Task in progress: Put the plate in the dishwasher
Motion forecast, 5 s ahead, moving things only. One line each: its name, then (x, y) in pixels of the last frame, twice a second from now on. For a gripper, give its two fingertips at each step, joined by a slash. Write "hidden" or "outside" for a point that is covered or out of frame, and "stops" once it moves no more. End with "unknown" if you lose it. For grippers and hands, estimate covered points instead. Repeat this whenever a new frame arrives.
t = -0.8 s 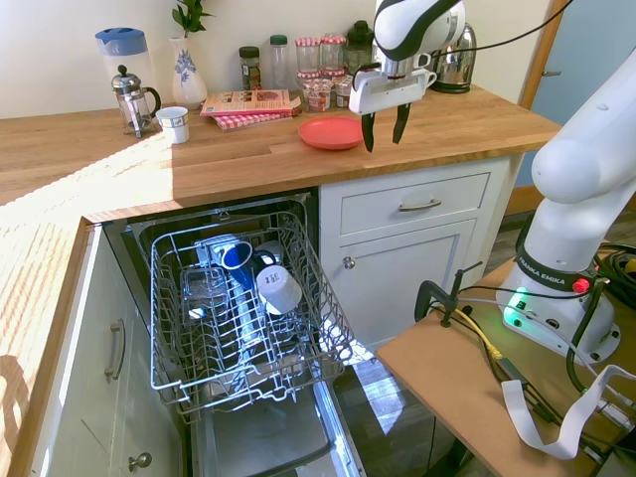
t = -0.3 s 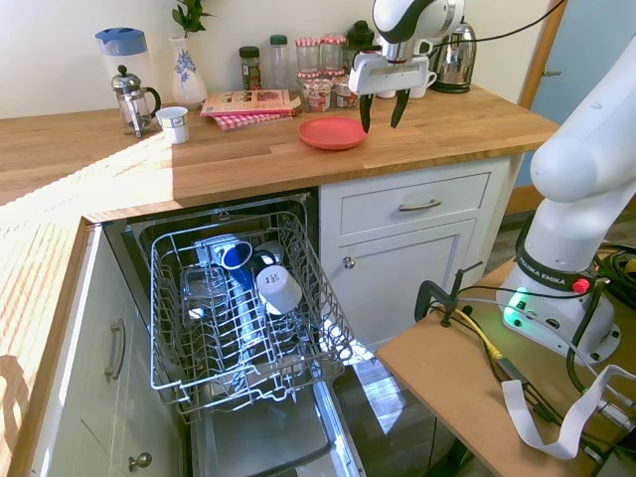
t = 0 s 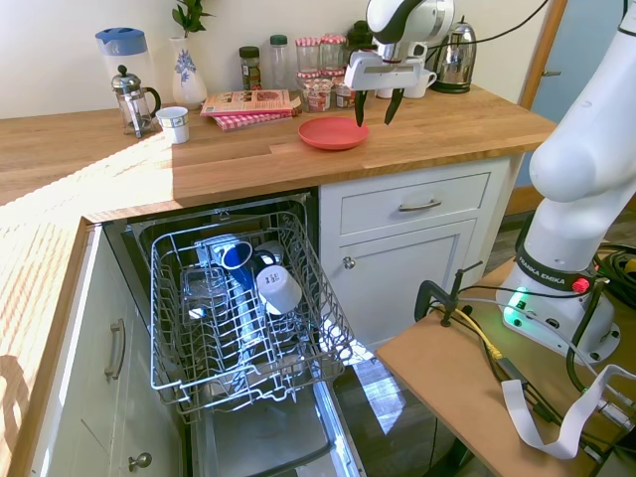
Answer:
red plate: (333, 132) (333, 132) (332, 133) (326, 135) (319, 137) (299, 100) (251, 80) (205, 193) (223, 289) (217, 326) (232, 351)
robot gripper: (360, 127)/(387, 124) (345, 128)/(370, 133) (345, 131)/(366, 135) (345, 132)/(359, 135) (345, 132)/(350, 134) (327, 87)/(329, 87) (273, 52)/(275, 51) (209, 166)/(212, 163) (207, 285)/(210, 282) (199, 330)/(201, 326) (210, 356)/(209, 352)

